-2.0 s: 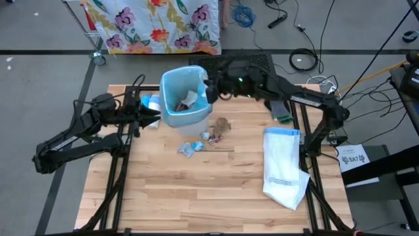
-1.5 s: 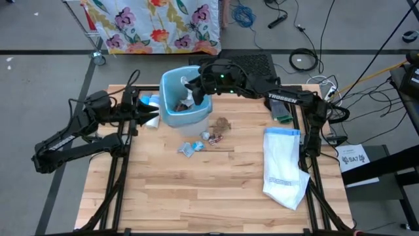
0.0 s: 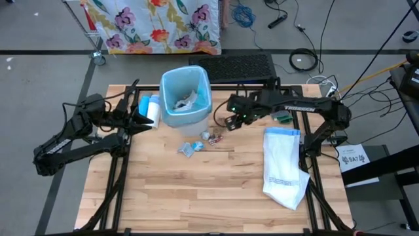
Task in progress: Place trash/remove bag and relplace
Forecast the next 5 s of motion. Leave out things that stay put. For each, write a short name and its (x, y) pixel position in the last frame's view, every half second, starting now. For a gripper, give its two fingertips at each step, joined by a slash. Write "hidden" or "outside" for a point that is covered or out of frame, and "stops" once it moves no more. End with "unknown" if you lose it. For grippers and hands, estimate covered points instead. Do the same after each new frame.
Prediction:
crumpled brown paper: (221, 126) (221, 126) (230, 114) (239, 101) (216, 99) (185, 100) (186, 103) stops
robot's left gripper: (155, 122)/(153, 127) (155, 120)/(154, 125) (155, 116)/(154, 121) (155, 116)/(154, 121) (155, 115)/(155, 120) (155, 114)/(155, 118) (155, 116)/(155, 120) (141, 108)/(142, 113) (137, 110)/(139, 113) (160, 105)/(162, 108) (173, 116)/(176, 120)
robot's right gripper: (235, 124)/(242, 121) (225, 123)/(231, 122) (225, 130)/(225, 130) (243, 108)/(243, 108) (220, 84)/(220, 84) (190, 87)/(191, 87) (186, 89)/(192, 86) (206, 98)/(213, 95) (231, 115)/(238, 109) (236, 120)/(241, 113) (236, 121)/(241, 114)

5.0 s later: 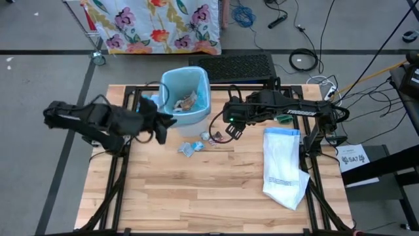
robot's left gripper: (173, 116)/(176, 120) (172, 148)/(176, 151) (176, 157)/(181, 159) (178, 162)/(180, 167) (182, 163)/(184, 168) (181, 159)/(185, 162) (182, 167)/(184, 171) (181, 161)/(183, 165) (182, 156)/(185, 163) (180, 145)/(183, 153) (185, 149)/(185, 149)
robot's right gripper: (236, 121)/(241, 114) (236, 121)/(241, 114) (236, 121)/(241, 114) (236, 123)/(241, 116) (235, 129)/(240, 122) (235, 138)/(241, 131) (231, 148)/(238, 143) (226, 153)/(233, 147) (226, 151)/(232, 145) (225, 145)/(231, 138) (225, 139)/(230, 132)

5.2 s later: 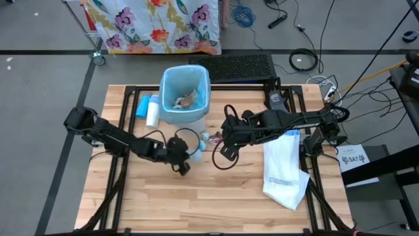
pale blue and white packet: (195, 155) (196, 144) (185, 105) (184, 89) (189, 90) stops
robot's left gripper: (192, 156)/(192, 156) (193, 152)/(193, 152) (179, 97)/(179, 97) (175, 78)/(176, 80) (176, 81)/(178, 87) (162, 84)/(164, 90) (145, 84)/(148, 90) stops
robot's right gripper: (226, 139)/(231, 132) (230, 145)/(235, 137) (230, 148)/(235, 140) (226, 145)/(233, 140) (218, 145)/(225, 140) (201, 149)/(208, 145) (199, 151)/(204, 148) (203, 146)/(203, 146) (193, 146)/(194, 145) (190, 140)/(197, 137) (196, 148)/(198, 146)

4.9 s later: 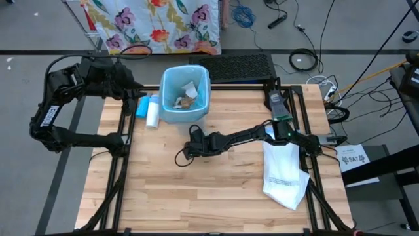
crumpled blue wrapper: hidden hidden (218, 116) (198, 99) (181, 96) (179, 102) stops
robot's left gripper: (143, 87)/(146, 93) (151, 84)/(153, 90) (162, 85)/(163, 92) (160, 92)/(161, 98) (158, 92)/(158, 98) (155, 92)/(156, 98) (155, 92)/(156, 98) (155, 93)/(156, 98) (155, 95)/(156, 100) stops
robot's right gripper: (193, 148)/(199, 145) (205, 149)/(206, 149) (223, 128)/(224, 127) (196, 95)/(196, 94) (179, 88)/(184, 85) (198, 93)/(205, 87) (230, 124)/(236, 115) (216, 143)/(222, 135) (206, 143)/(210, 136) (206, 139)/(207, 139) (204, 150)/(205, 149)

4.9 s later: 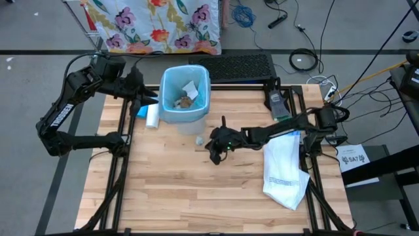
small crumpled grey ball: (200, 140) (200, 140) hidden hidden hidden (216, 105) (185, 84) (179, 101) (178, 106) stops
robot's left gripper: (156, 96)/(157, 102) (156, 96)/(156, 102) (155, 92)/(156, 99) (155, 92)/(156, 99) (156, 91)/(156, 98) (161, 86)/(162, 93) stops
robot's right gripper: (205, 147)/(205, 147) (201, 144)/(204, 139) (195, 143)/(199, 136) (194, 146)/(194, 145) (215, 138)/(215, 137) (206, 98)/(207, 97) (180, 84)/(186, 78) (200, 86)/(209, 79) (223, 139)/(230, 134) (215, 145)/(223, 145) (218, 136)/(225, 136)

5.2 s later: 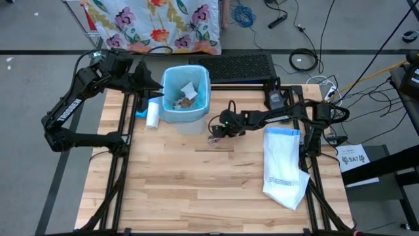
dark red candy wrapper: (215, 139) (213, 142) (213, 143) (211, 143) (208, 143) (213, 134) (219, 99) (195, 90) (181, 95) (182, 101) (183, 102)
robot's left gripper: (162, 88)/(162, 95) (161, 89)/(163, 94) (161, 89)/(163, 94) (161, 89)/(163, 94) (162, 91)/(164, 96) (164, 95)/(165, 100) (167, 95)/(169, 100) (172, 96)/(173, 101) (172, 82)/(175, 88) (169, 71)/(171, 76) (147, 85)/(150, 89)
robot's right gripper: (216, 135)/(221, 135) (220, 139)/(220, 139) (220, 142)/(224, 141) (216, 148)/(221, 146) (213, 143)/(213, 143) (220, 139)/(220, 139) (226, 100)/(226, 100) (199, 92)/(199, 92) (188, 84)/(189, 82) (204, 81)/(207, 77) (238, 102)/(241, 98)

